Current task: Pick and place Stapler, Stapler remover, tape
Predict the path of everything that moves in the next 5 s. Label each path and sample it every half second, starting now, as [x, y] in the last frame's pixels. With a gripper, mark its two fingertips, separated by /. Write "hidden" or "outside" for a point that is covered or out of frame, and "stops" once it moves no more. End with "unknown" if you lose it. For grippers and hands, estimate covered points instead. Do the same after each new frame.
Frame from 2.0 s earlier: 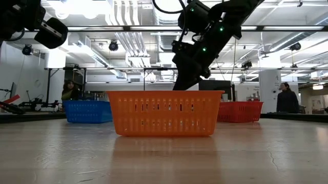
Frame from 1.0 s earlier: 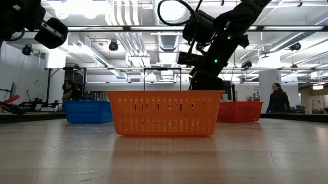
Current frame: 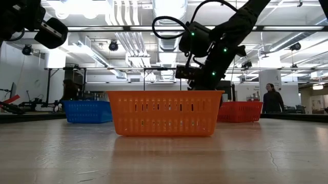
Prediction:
pale green stapler: hidden hidden [165, 77] [167, 81] [171, 95] [174, 106] [172, 108] [163, 125] stops
robot's right gripper: [185, 118]/[185, 117] [183, 111]/[183, 111] [163, 72]/[163, 72] [163, 57]/[163, 57] [168, 87]/[168, 87] [170, 93]/[170, 93] [171, 94]/[171, 94] [166, 87]/[167, 89] [149, 70]/[149, 71] [153, 82]/[154, 82] [168, 97]/[173, 99]

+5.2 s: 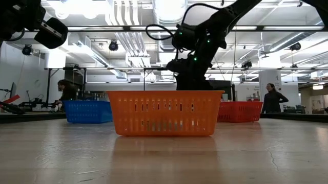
teal stapler: hidden hidden hidden hidden hidden hidden hidden [166, 79] [166, 77] [167, 86] [176, 108]
robot's right gripper: [176, 102]/[182, 104] [176, 101]/[181, 104] [174, 104]/[180, 106] [172, 113]/[177, 115] [173, 110]/[176, 111] [173, 109]/[174, 109] [168, 89]/[168, 89] [166, 50]/[166, 50] [170, 74]/[170, 74] [170, 75]/[170, 75] [171, 79]/[171, 79]

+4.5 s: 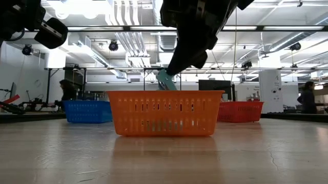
teal stapler: [167, 86] [176, 108] [182, 125] stops
robot's right gripper: [170, 75]/[170, 75] [171, 79]/[171, 79] [164, 73]/[165, 76] [157, 74]/[159, 73] [155, 85]/[154, 82] [156, 108]/[155, 104] [158, 107]/[157, 104] [160, 111]/[159, 109] [163, 108]/[163, 108] [155, 84]/[155, 84] [147, 59]/[147, 59]

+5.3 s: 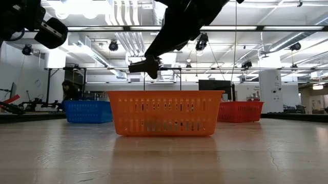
black staple remover: [146, 67] [148, 75] [149, 84] [151, 92] [140, 124] stops
robot's right gripper: [148, 57]/[148, 57] [151, 70]/[151, 70] [156, 82]/[156, 82] [152, 82]/[152, 82] [150, 75]/[151, 77] [165, 41]/[165, 42] [210, 14]/[210, 14] [240, 25]/[240, 25] [253, 32]/[253, 32] [257, 52]/[257, 52] [257, 58]/[257, 58]

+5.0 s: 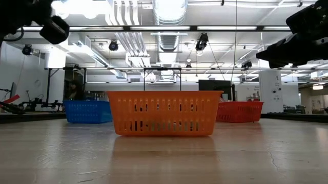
robot's left gripper: outside [86, 8]/[85, 6] [125, 44]/[125, 44] [138, 83]/[148, 81] [144, 106]/[153, 105] [140, 116]/[149, 117] [137, 118]/[146, 120] [138, 120]/[146, 122] [141, 118]/[145, 118] [141, 113]/[145, 114] [123, 93]/[127, 93]

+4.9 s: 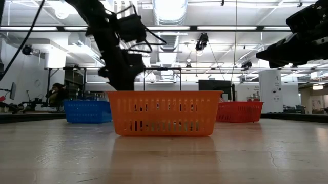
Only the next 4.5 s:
robot's left gripper: [131, 96]/[135, 97] [98, 94]/[103, 95] [94, 110]/[100, 110] [95, 111]/[101, 111] [102, 102]/[111, 102] [138, 81]/[137, 81] [144, 103]/[141, 105] [140, 116]/[134, 120] [145, 116]/[141, 120] [145, 117]/[144, 118]

